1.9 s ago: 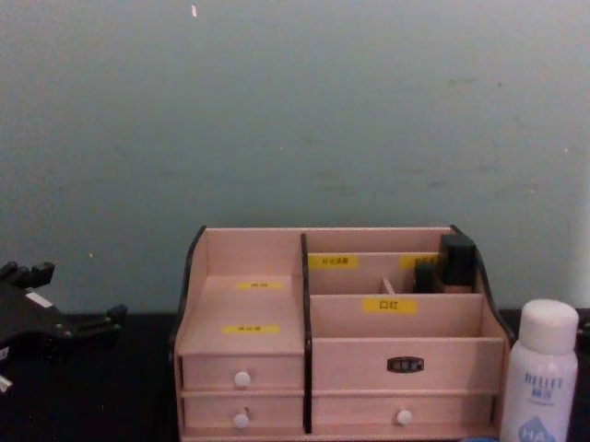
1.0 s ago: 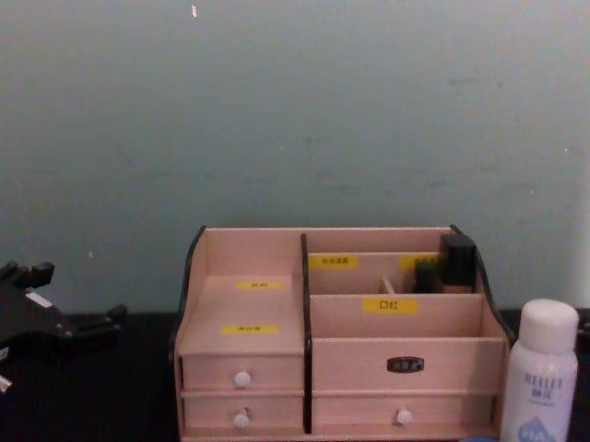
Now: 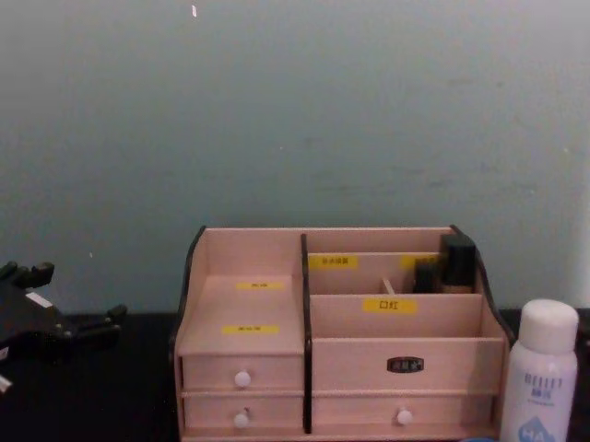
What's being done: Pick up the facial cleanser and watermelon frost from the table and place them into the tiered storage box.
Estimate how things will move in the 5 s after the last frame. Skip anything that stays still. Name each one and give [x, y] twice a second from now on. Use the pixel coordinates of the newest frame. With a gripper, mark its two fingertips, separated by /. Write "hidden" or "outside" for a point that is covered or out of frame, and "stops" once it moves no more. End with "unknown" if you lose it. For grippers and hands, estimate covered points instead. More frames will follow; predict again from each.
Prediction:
white spray bottle: [538, 400] [538, 400] [538, 400] [538, 400] [538, 400] [538, 400] [538, 400] [538, 398] [541, 346] [517, 273] [448, 216]
robot's right gripper: [580, 331]/outside outside outside [549, 408]/outside [515, 391]/[571, 350] [504, 392]/[559, 353] [508, 388]/[554, 355] [514, 382]/[547, 359] [531, 338]/[563, 318] [493, 220]/[526, 207] [412, 160]/[445, 151]

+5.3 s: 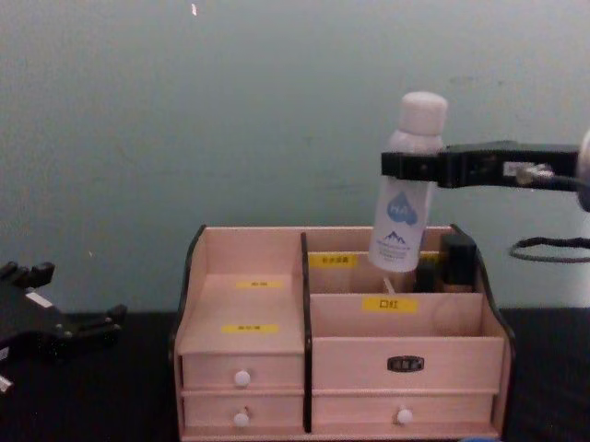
white spray bottle: [407, 182] [385, 193] [367, 204] [367, 211] [367, 224] [366, 242] [364, 260] [361, 265] stops
robot's right gripper: [389, 163]/[421, 155] [358, 177]/[390, 169] [348, 186]/[380, 177] [349, 193]/[380, 183] [348, 208]/[379, 196] [347, 228]/[378, 216] [345, 248]/[376, 235] [343, 249]/[378, 234] [336, 252]/[388, 230] [341, 242]/[394, 221] [372, 255]/[423, 229]

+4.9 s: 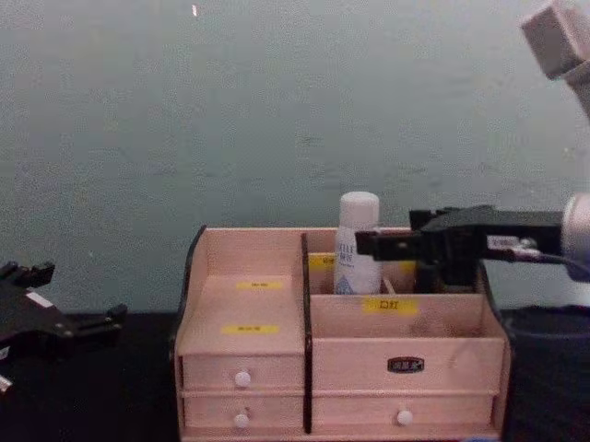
clear jar with blue lid: [477, 440] [477, 440] [477, 440] [477, 440] [477, 440] [477, 440] [477, 440] [477, 440] [472, 440] [446, 398] [406, 326]
robot's right gripper: [363, 243]/[415, 220] [402, 310]/[447, 273] [450, 409]/[489, 356] outside/[504, 406] outside/[506, 425] outside/[503, 439] outside outside outside [450, 410]/[477, 372] [396, 307]/[427, 280]

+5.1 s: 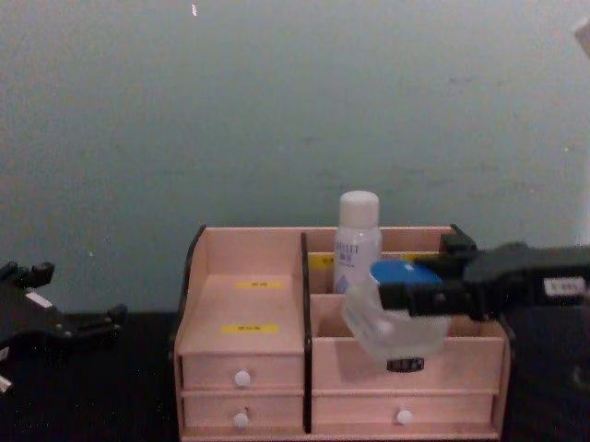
clear jar with blue lid: [398, 311] [345, 268] [298, 243] [279, 255] [261, 268] [251, 277] [253, 283] [252, 287] stops
robot's right gripper: [387, 293]/[418, 268] [326, 244]/[361, 225] [283, 227]/[319, 210] [251, 228]/[288, 212] [237, 250]/[273, 233] [234, 266]/[270, 248] [237, 272]/[273, 253] [232, 273]/[278, 249] [230, 274]/[281, 248] [244, 213]/[296, 194] [346, 151]/[402, 141]

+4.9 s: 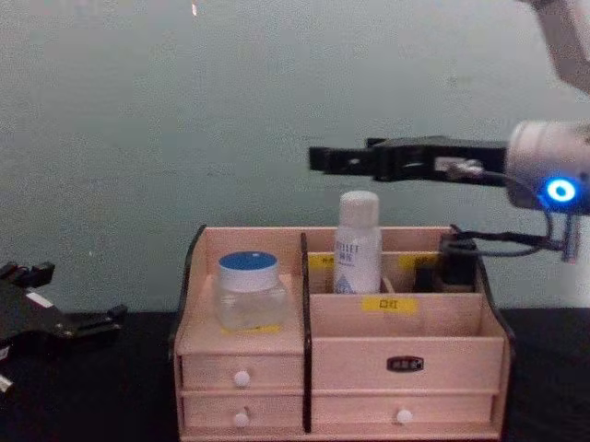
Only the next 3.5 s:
robot's right gripper: [320, 157]/[375, 146] [439, 159]/[503, 147] [501, 174]/[574, 165] [517, 233]/outside [511, 274]/[583, 267] [510, 283]/[582, 276] stops

